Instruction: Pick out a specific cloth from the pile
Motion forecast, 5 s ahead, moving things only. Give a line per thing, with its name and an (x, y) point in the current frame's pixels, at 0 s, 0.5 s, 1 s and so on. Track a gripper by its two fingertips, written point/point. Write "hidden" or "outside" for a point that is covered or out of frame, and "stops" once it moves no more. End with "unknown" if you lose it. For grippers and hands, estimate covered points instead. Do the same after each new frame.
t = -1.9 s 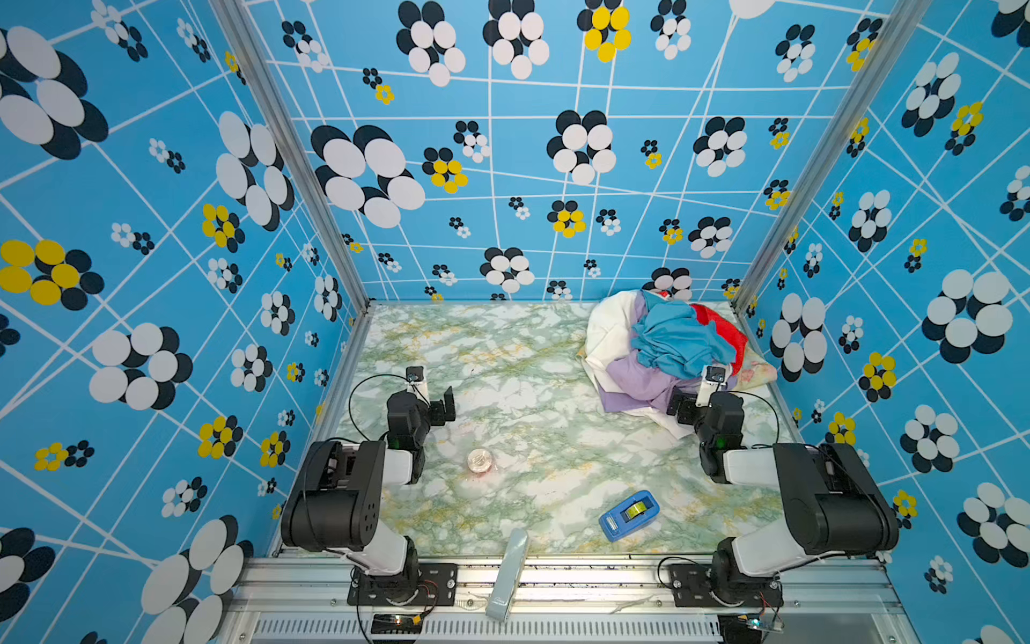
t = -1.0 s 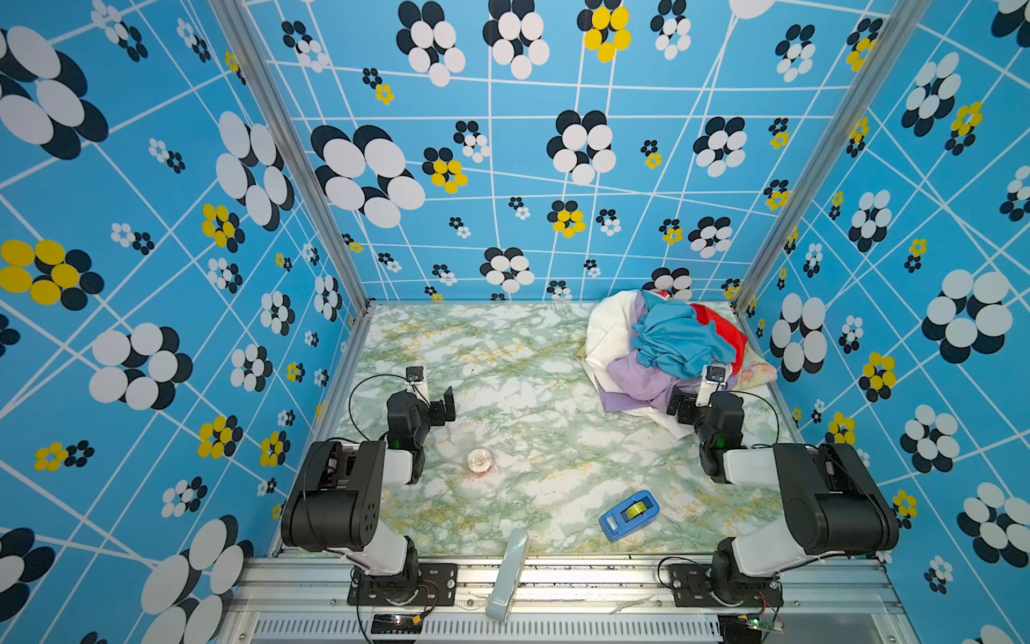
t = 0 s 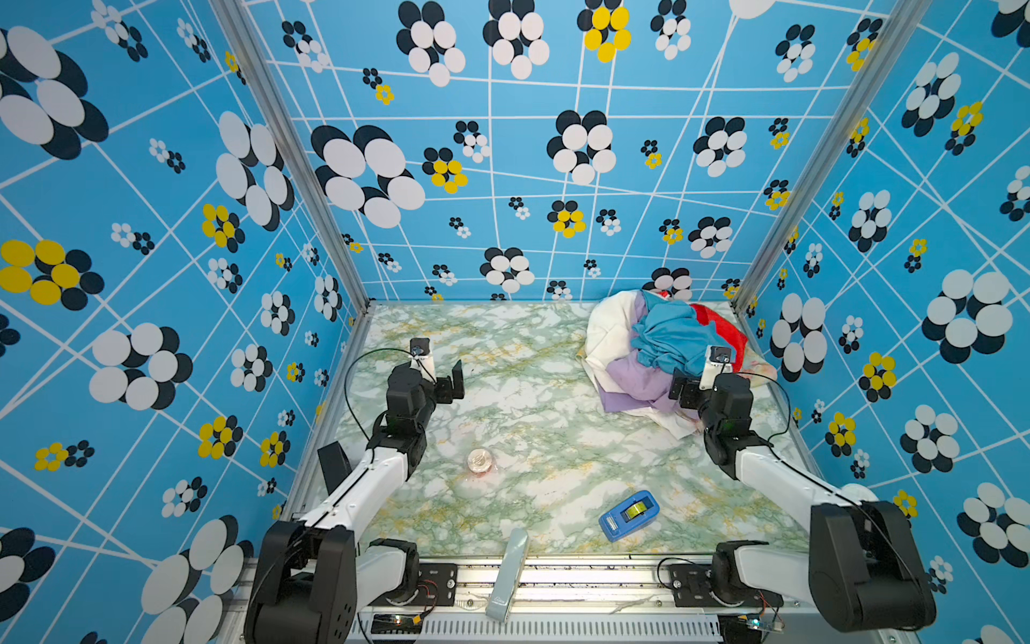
purple cloth: (647, 383) (647, 383) (647, 383) (647, 383) (651, 385) (668, 390) stops
teal cloth: (679, 338) (679, 338) (679, 338) (680, 338) (685, 338) (696, 339) (702, 340) stops
robot's left gripper: (419, 357)/(460, 360) (480, 334)/(514, 344) (561, 324)/(587, 333) (562, 342)/(587, 347) (540, 327)/(565, 333) (537, 334)/(562, 345) (534, 334)/(560, 345) (532, 335)/(558, 347) (529, 341)/(555, 353) stops
robot's right gripper: (676, 370)/(717, 375) (662, 351)/(706, 353) (625, 339)/(665, 340) (595, 336)/(625, 339) (590, 338)/(618, 342) (624, 358)/(652, 363) (649, 355)/(679, 360) (633, 349)/(666, 350) (599, 348)/(627, 345) (602, 359)/(630, 355) (612, 359)/(619, 358)

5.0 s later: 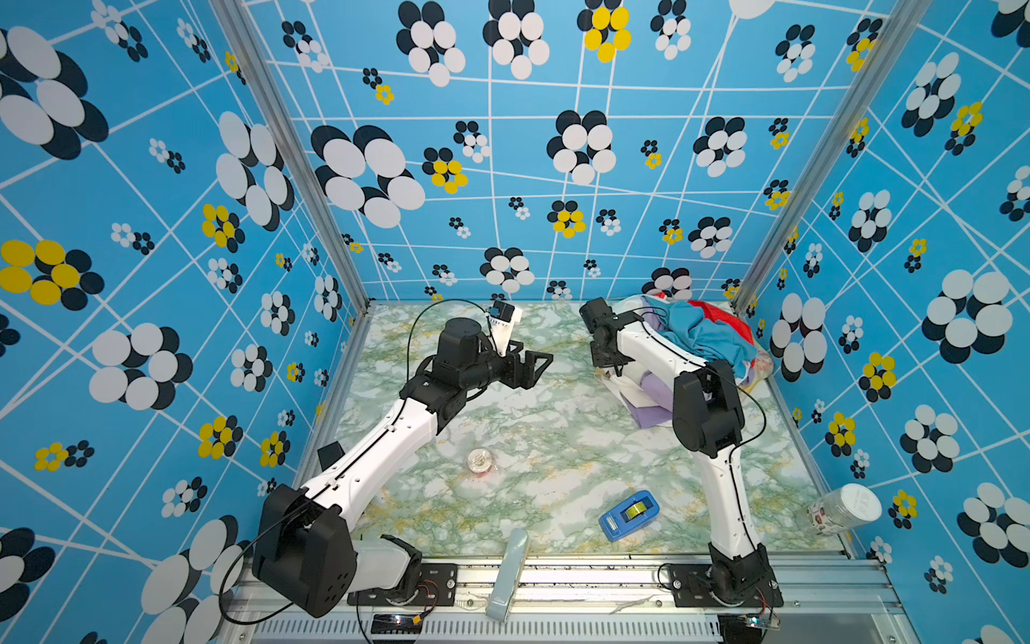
white cloth: (631, 356) (633, 353) (635, 350) (634, 345) (625, 338) (610, 327) (613, 308) (633, 295) (640, 287) (642, 279) (618, 266)
purple cloth: (674, 391) (674, 391) (673, 391) (673, 391) (669, 389) (656, 383) (648, 370) (662, 367) (667, 382) (669, 398) (669, 398)
teal cloth: (706, 336) (706, 338) (705, 339) (700, 343) (692, 349) (685, 352) (687, 346) (710, 367) (722, 386) (732, 402) (732, 400)
red and white printed cloth: (721, 328) (716, 331) (710, 334) (705, 338) (692, 347) hidden (673, 362) (663, 355) (662, 349) (663, 343) (662, 340)
robot's right gripper: (612, 359)/(619, 358) (621, 350)/(622, 350) (626, 323)/(627, 323) (626, 305)/(627, 305) (620, 289)/(621, 289) (613, 261)/(614, 261) (632, 236)/(633, 236) (663, 210)/(665, 210) (662, 194)/(663, 194) (657, 165)/(658, 165) (648, 132)/(649, 132)

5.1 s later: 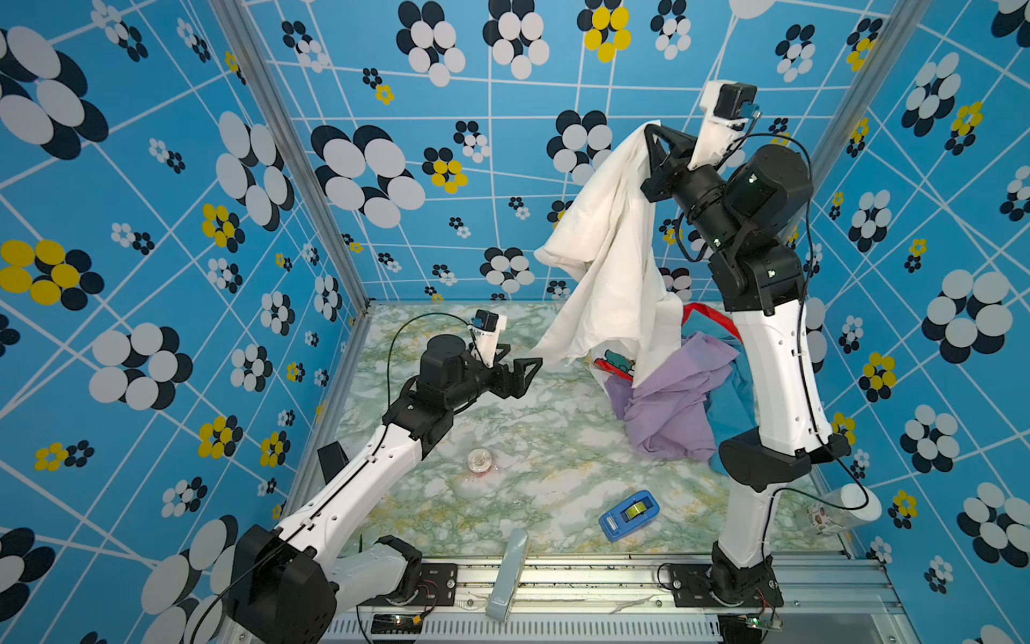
white cloth: (615, 264) (616, 259) (576, 266) (521, 327) (509, 364) (505, 374) stops
robot's left gripper: (512, 345)/(541, 360) (505, 343)/(536, 359) (495, 346)/(527, 363) (479, 355)/(514, 373) (472, 358)/(509, 375) (473, 359)/(509, 376) (475, 360)/(511, 377) (479, 363)/(514, 378) stops
robot's right gripper: (648, 127)/(649, 127) (634, 95)/(635, 95) (592, 99)/(592, 99) (484, 199)/(484, 199) (463, 307)/(463, 307) (486, 360)/(486, 360) (487, 369)/(516, 362) (525, 356)/(556, 351) (542, 384)/(571, 377) (551, 391)/(571, 386) (558, 387)/(559, 387)

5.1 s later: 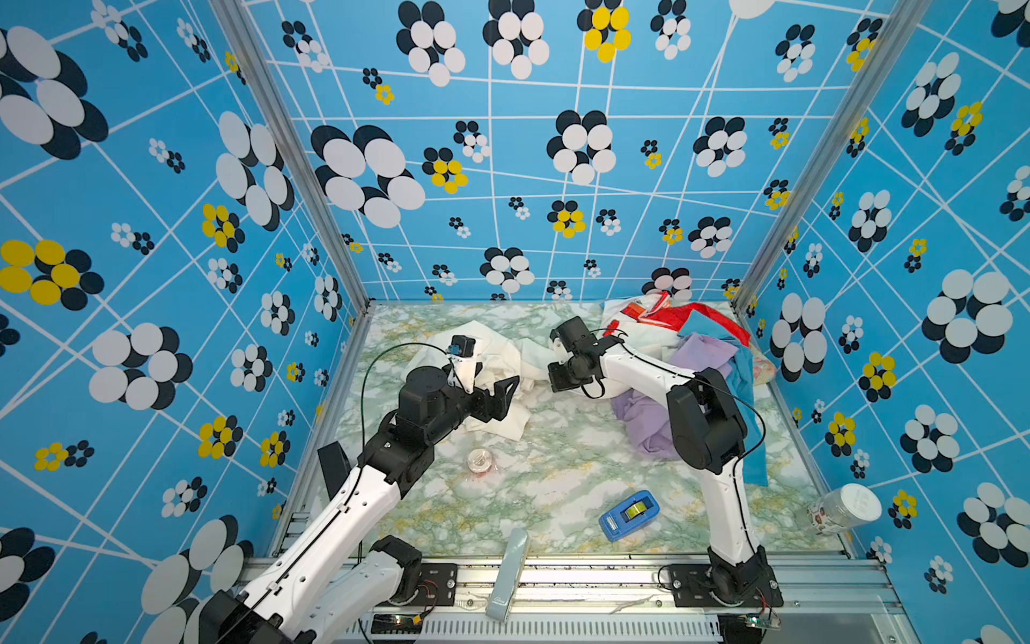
robot's left gripper: (485, 363)/(519, 377) (486, 363)/(519, 377) (485, 362)/(519, 377) (483, 361)/(518, 377) (482, 361)/(517, 377) (475, 361)/(511, 377) (474, 363)/(511, 378) (474, 365)/(510, 380) (473, 365)/(509, 380) (456, 363)/(496, 373) (418, 383)/(458, 384)
robot's right gripper: (554, 383)/(555, 383) (522, 326)/(523, 326) (480, 325)/(481, 325) (449, 358)/(449, 358) (444, 380)/(458, 385) (442, 378)/(467, 381) (464, 374)/(495, 368) (479, 377)/(511, 369) (497, 362)/(533, 350) (565, 356)/(603, 347) (659, 377)/(701, 380)

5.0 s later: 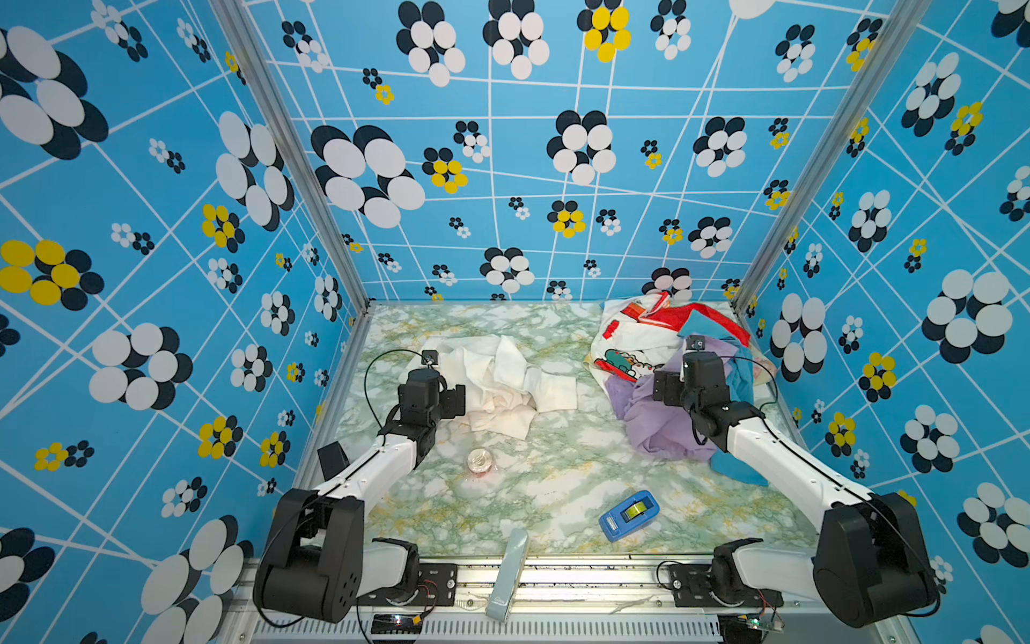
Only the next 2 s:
robot's right gripper: (659, 377)/(701, 380) (672, 367)/(714, 373) (677, 380)/(719, 386) (676, 389)/(716, 396) (676, 388)/(717, 395)

